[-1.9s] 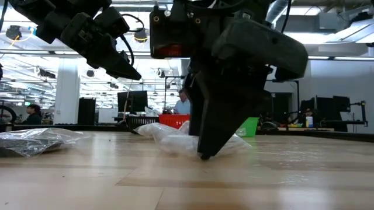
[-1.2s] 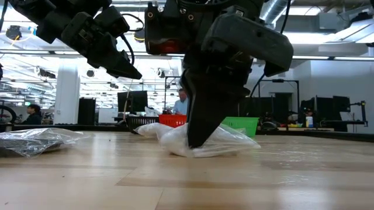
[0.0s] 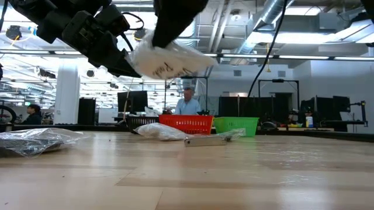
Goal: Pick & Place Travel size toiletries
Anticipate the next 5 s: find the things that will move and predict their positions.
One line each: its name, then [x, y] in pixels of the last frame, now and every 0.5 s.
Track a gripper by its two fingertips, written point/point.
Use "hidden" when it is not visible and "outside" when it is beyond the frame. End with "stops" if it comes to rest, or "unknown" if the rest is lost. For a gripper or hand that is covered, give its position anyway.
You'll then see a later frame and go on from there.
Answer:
white bag with handwritten label: [169, 59] [160, 30] [157, 30] [154, 30] [155, 32] [156, 37] [155, 46] [152, 59] [148, 73] [145, 87] [145, 98]
robot's left gripper: [141, 75]/[136, 71] [143, 72]/[138, 69] [145, 54]/[137, 52] [147, 47]/[137, 47] [148, 40]/[141, 41] [145, 43]/[144, 43] [145, 50]/[144, 50] [146, 70]/[145, 70] [144, 82]/[144, 82] [138, 91]/[138, 91] [135, 109]/[135, 109]
robot's right gripper: [155, 52]/[155, 53] [146, 21]/[146, 22] [145, 20]/[146, 22] [142, 21]/[143, 23] [142, 23]/[142, 24] [146, 28]/[147, 31] [156, 34]/[157, 40] [174, 46]/[175, 52] [173, 44]/[175, 51] [171, 43]/[173, 50] [167, 41]/[169, 48]

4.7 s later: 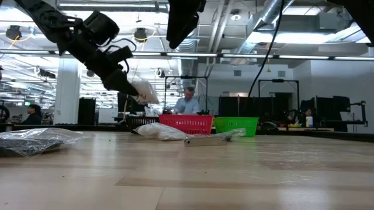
white bag with handwritten label: [144, 92] [145, 102] [146, 107] stops
robot's left gripper: [137, 95]/[137, 95] [140, 110]/[140, 110] [143, 113]/[143, 113] [140, 112]/[141, 114] [139, 102]/[141, 105] [132, 91]/[134, 93] [137, 91]/[133, 90] [137, 111]/[132, 113] [140, 126]/[135, 128] [144, 126]/[141, 130] [145, 126]/[142, 129]
robot's right gripper: [169, 42]/[171, 49] [166, 41]/[169, 48] [166, 42]/[168, 49] [166, 43]/[168, 49] [165, 42]/[168, 49] [165, 42]/[168, 48] [165, 40]/[168, 47] [165, 39]/[167, 46] [163, 34]/[165, 42] stops

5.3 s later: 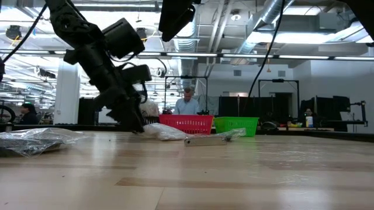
plastic bag of white items: [162, 132] [162, 131] [164, 128] [159, 113] [154, 98] [150, 88] [151, 99] [154, 106] stops
robot's left gripper: [146, 129]/[143, 132] [146, 130]/[144, 133] [147, 126]/[147, 126] [148, 80]/[148, 80] [141, 78]/[141, 78] [142, 85]/[142, 85] [142, 97]/[142, 97] [141, 96]/[142, 96] [139, 92]/[143, 93] [136, 82]/[139, 82] [132, 75]/[130, 71]
robot's right gripper: [161, 33]/[164, 42] [160, 32]/[163, 41] [159, 32]/[162, 41] [156, 30]/[159, 39] [150, 27]/[153, 36] stops

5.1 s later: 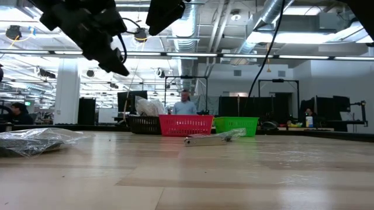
clear bag with dark disc: [34, 142] [34, 142] [34, 142] [34, 142] [34, 142] [32, 142] [30, 141] [29, 144] [106, 117] [142, 103] [163, 95]
robot's left gripper: [128, 74]/[124, 70] [91, 61]/[81, 53] [73, 83]/[62, 76] [58, 117]/[43, 110] [45, 136]/[27, 126] [36, 149]/[16, 141] [19, 158]/[17, 158] [27, 144]/[27, 144] [92, 97]/[92, 97] [132, 75]/[132, 75] [155, 59]/[155, 59]
robot's right gripper: [149, 26]/[151, 35] [149, 18]/[152, 29] [152, 4]/[154, 19] [151, 4]/[154, 20] [151, 4]/[154, 20] [151, 4]/[153, 19] [151, 4]/[153, 19] [151, 8]/[153, 22] [150, 15]/[154, 28] [149, 14]/[152, 27] [146, 11]/[150, 25]

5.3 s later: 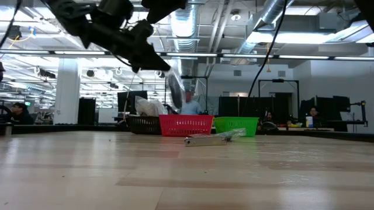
clear bag with dark disc: [176, 90] [182, 98] [189, 105] [192, 110] [192, 117] [189, 126] stops
robot's left gripper: [169, 68]/[169, 68] [179, 74]/[179, 74] [186, 82]/[186, 82] [187, 92]/[187, 92] [180, 101]/[183, 99] [172, 86]/[175, 82] [157, 91]/[158, 88] [149, 80]/[148, 75] [145, 84]/[143, 79] stops
robot's right gripper: [145, 9]/[149, 23] [147, 5]/[150, 20] [147, 8]/[150, 23] [147, 8]/[150, 23] [147, 8]/[150, 23] [152, 12]/[155, 26] [184, 69]/[182, 71] [200, 99]/[199, 97] [206, 107]/[205, 106] [215, 123]/[213, 122] [214, 130]/[212, 129]

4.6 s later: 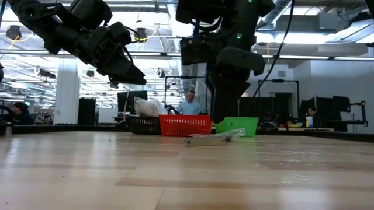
metal nail clipper: [206, 141] [206, 141] [206, 141] [206, 141] [206, 141] [206, 141] [207, 141] [210, 142] [209, 138] [207, 119] [205, 108]
robot's right gripper: [215, 123]/[213, 122] [213, 131]/[211, 129] [212, 136]/[211, 134] [209, 135]/[207, 133] [211, 135]/[209, 134] [210, 135]/[208, 133] [213, 142]/[211, 140] [217, 147]/[215, 145] [218, 146]/[218, 145] [211, 119]/[211, 119] [208, 109]/[209, 109]

